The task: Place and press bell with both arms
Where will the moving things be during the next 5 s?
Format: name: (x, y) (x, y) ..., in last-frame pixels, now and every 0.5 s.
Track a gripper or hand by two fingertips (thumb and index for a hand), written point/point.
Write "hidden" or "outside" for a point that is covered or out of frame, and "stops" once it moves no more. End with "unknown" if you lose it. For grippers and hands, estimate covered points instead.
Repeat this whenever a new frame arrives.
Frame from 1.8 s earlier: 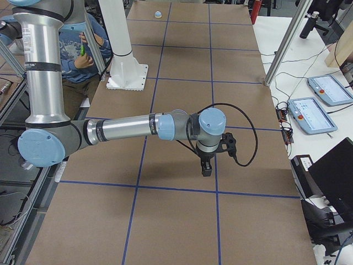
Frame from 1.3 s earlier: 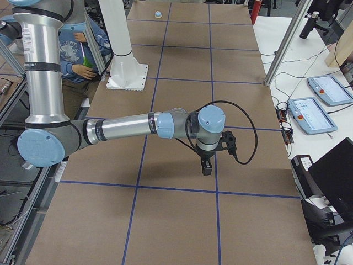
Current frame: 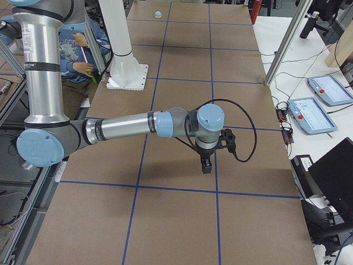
robot's left gripper: outside outside/(186, 2) outside/(176, 5) (166, 2)/(166, 6) (162, 7)/(162, 12) (161, 10)/(160, 14) (161, 11)/(160, 16) (161, 13)/(160, 17) (159, 13)/(158, 18) stops
robot's right gripper: (201, 151)/(205, 170) (201, 151)/(205, 170) (200, 150)/(203, 169) (198, 150)/(202, 168) (198, 148)/(202, 167) (198, 148)/(203, 166) (199, 145)/(203, 163) (198, 142)/(203, 160) (198, 141)/(203, 160) (196, 141)/(201, 159) (195, 140)/(200, 158)

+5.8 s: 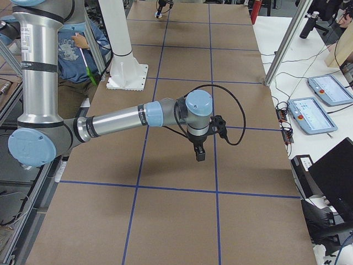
small blue and white bell: (158, 14) (158, 15) (161, 17) (169, 22) (178, 23) (187, 27) (193, 36) (195, 46) (196, 57) (196, 69) (196, 76)
robot's left gripper: (158, 16)/(156, 19) (157, 16)/(156, 18) (159, 19)/(158, 21) (168, 24)/(166, 26) (176, 25)/(175, 27) (186, 28)/(185, 30) (192, 36)/(191, 40) (196, 46)/(196, 51) (199, 64)/(199, 69) (197, 73)/(198, 78) (194, 76)/(195, 81)

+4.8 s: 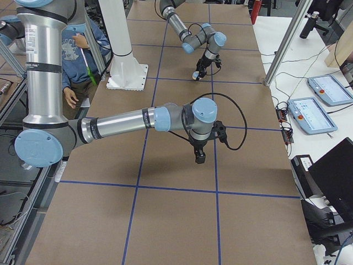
hand on the left: (78, 100)/(75, 107) (78, 101)/(76, 106) (78, 99)/(75, 102) (73, 91)/(70, 95) outside outside outside outside (63, 33)/(65, 37) (67, 37)/(70, 41) (71, 40)/(74, 44)
robot's left gripper: (195, 75)/(196, 80) (193, 77)/(194, 82) (191, 77)/(193, 83) (191, 77)/(193, 83) (192, 77)/(193, 83) (193, 74)/(196, 82) (196, 62)/(199, 70) (194, 42)/(195, 47) (192, 31)/(192, 36) (191, 27)/(192, 31) (192, 24)/(192, 28)
robot's right gripper: (193, 143)/(198, 161) (193, 143)/(198, 161) (193, 143)/(198, 161) (193, 143)/(198, 160) (193, 143)/(198, 160) (193, 143)/(198, 161) (196, 135)/(201, 152) (199, 107)/(201, 122) (194, 79)/(192, 89) (193, 75)/(192, 78) (194, 74)/(194, 74)

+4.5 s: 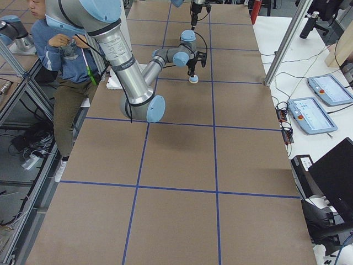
hand on the left: (67, 37)/(70, 41) (71, 40)/(74, 44) (75, 42)/(78, 47) (78, 45)/(82, 50) (79, 46)/(83, 51) (80, 47)/(83, 51) (81, 49)/(84, 54) (84, 55)/(86, 60) (86, 61)/(89, 67) (88, 65)/(91, 71) (90, 67)/(92, 73)
hand on the right: (77, 35)/(72, 37) (78, 36)/(72, 37) (78, 36)/(73, 37) (78, 36)/(73, 37) (78, 36)/(73, 37) (78, 36)/(72, 37) (78, 37)/(73, 38) (79, 38)/(74, 41) (80, 40)/(75, 43) stops
robot's left gripper: (191, 26)/(192, 31) (192, 24)/(192, 28) (191, 24)/(192, 28) (191, 24)/(192, 28) (192, 23)/(192, 28) (193, 15)/(192, 19) (194, 1)/(191, 6) outside/(190, 2) outside/(190, 2) outside/(189, 2) outside/(188, 1)
robot's right gripper: (193, 75)/(192, 78) (194, 74)/(194, 74) (192, 77)/(192, 77) (193, 73)/(193, 73) (199, 79)/(199, 79) (205, 106)/(205, 106) (196, 147)/(196, 148) (187, 154)/(190, 168) (185, 153)/(189, 171) (188, 150)/(191, 167) (190, 147)/(193, 165)

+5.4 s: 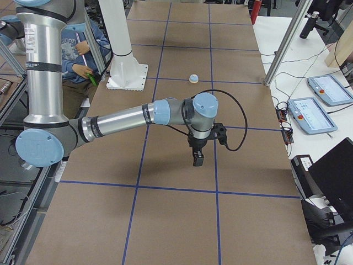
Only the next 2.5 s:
robot's right gripper: (192, 147)/(196, 165) (195, 145)/(200, 162) (198, 143)/(203, 160) (199, 141)/(204, 158) (199, 139)/(204, 156) (199, 135)/(204, 152)

